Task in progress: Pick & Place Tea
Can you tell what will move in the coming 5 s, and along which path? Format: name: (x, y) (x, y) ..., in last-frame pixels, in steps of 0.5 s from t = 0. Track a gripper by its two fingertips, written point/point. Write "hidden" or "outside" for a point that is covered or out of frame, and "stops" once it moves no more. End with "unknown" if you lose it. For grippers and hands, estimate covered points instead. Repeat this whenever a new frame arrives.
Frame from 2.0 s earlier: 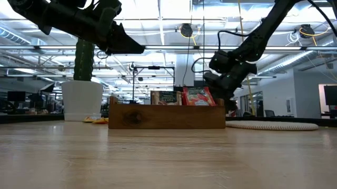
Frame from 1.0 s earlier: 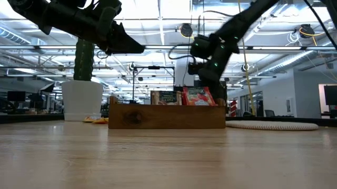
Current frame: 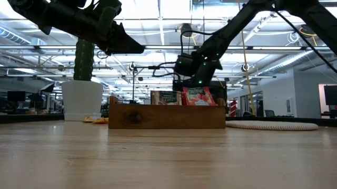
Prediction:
robot's right gripper: (191, 126)/(191, 126) (210, 104)/(210, 104) (221, 107)/(221, 107) (216, 130)/(214, 126) (224, 133)/(224, 133) (226, 108)/(226, 108) (214, 118)/(219, 121) (223, 128)/(228, 128) (258, 122)/(260, 118) (237, 107)/(236, 104) (245, 116)/(249, 114)

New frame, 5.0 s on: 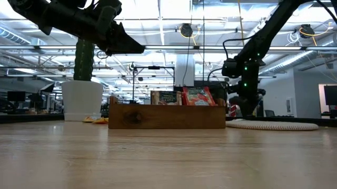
beige tea packet: (238, 121) (235, 121) (235, 121) (235, 120) (236, 119) (237, 117) (221, 95) (193, 64) (186, 59) (185, 61) (183, 63)
robot's left gripper: (146, 49)/(146, 49) (146, 49)/(146, 49) (146, 49)/(146, 48) (146, 49)/(146, 48) (145, 50)/(146, 50) (145, 51)/(145, 51) (145, 50)/(146, 49) (158, 53)/(159, 48) (166, 46)/(175, 38) (175, 51)/(183, 43) (179, 54)/(186, 47)
robot's right gripper: (245, 116)/(249, 114) (249, 122)/(252, 122) (227, 103)/(227, 103) (229, 111)/(233, 111) (244, 129)/(242, 128) (245, 124)/(245, 124) (228, 102)/(228, 102) (189, 61)/(189, 61) (186, 68)/(186, 68) (184, 65)/(184, 65) (184, 65)/(184, 65)

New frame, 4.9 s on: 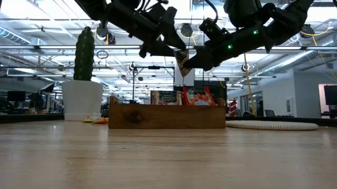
beige tea packet: (184, 63) (180, 61) (174, 65) (169, 73) (167, 84) (166, 93) (167, 97) (167, 99) (167, 100) (167, 102) (167, 104)
robot's left gripper: (179, 53)/(187, 46) (181, 56)/(182, 55) (161, 45)/(161, 45) (170, 69)/(170, 69) (171, 79)/(171, 79) (168, 82)/(168, 82) (170, 90)/(170, 90) (169, 91)/(169, 91) (169, 91)/(169, 91) (173, 87)/(174, 87) (168, 67)/(172, 67)
robot's right gripper: (184, 65)/(184, 65) (183, 65)/(183, 65) (188, 60)/(189, 60) (201, 45)/(202, 45) (203, 47)/(204, 47) stops

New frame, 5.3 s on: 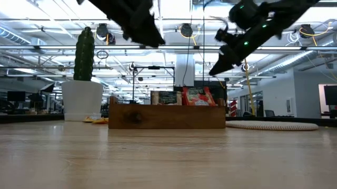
beige tea packet: hidden hidden hidden hidden (229, 120) (230, 120) (232, 120) (234, 120) (242, 120) (244, 120) (252, 120)
robot's left gripper: (160, 47)/(167, 44) (158, 29)/(165, 21) stops
robot's right gripper: (210, 74)/(211, 74) (210, 99)/(215, 104) (196, 106)/(200, 109) (210, 119)/(214, 121) (230, 96)/(232, 99) (229, 116)/(227, 114) (232, 126)/(230, 124) (227, 117)/(227, 117) (233, 122)/(231, 119) (235, 129)/(234, 129) (230, 111)/(230, 110)

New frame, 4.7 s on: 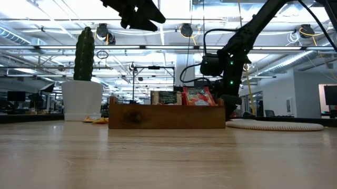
beige tea packet: (243, 120) (259, 120) (267, 120) (274, 120) (280, 120) (264, 116) (265, 119) (260, 119) (257, 116) (245, 89) (214, 42)
robot's left gripper: (159, 28)/(166, 20) (159, 28)/(166, 20) (159, 28)/(166, 20) (159, 28)/(166, 20) (160, 27)/(167, 18) (160, 26)/(168, 17) (161, 25)/(168, 16) (161, 23)/(169, 14) (162, 23)/(169, 13) (163, 20)/(171, 9) (166, 11)/outside
robot's right gripper: (233, 128)/(233, 128) (240, 109)/(241, 108) (261, 123)/(268, 119) (280, 132)/(283, 130) (281, 126)/(281, 126) (254, 104)/(254, 104) (265, 116)/(270, 114) (271, 130)/(276, 128) (269, 126)/(269, 126) (252, 101)/(252, 101) (220, 35)/(219, 35)

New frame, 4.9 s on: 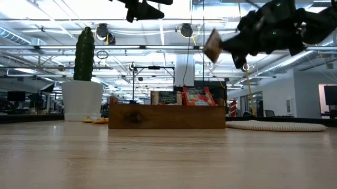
beige tea packet: (213, 46) (218, 30) (223, 13) (226, 1) (227, 0) (227, 0) (227, 0) (227, 0) (227, 0) (206, 22) (180, 50)
robot's left gripper: (166, 14)/(173, 1) (173, 14)/outside (200, 8)/outside (205, 1)/outside outside (233, 3)/outside outside outside outside (193, 4)/(193, 4) (159, 50)/(159, 50)
robot's right gripper: (218, 47)/(218, 47) (225, 10)/(225, 10) outside outside outside outside outside outside outside (228, 8)/(227, 9) (217, 26)/(216, 26)

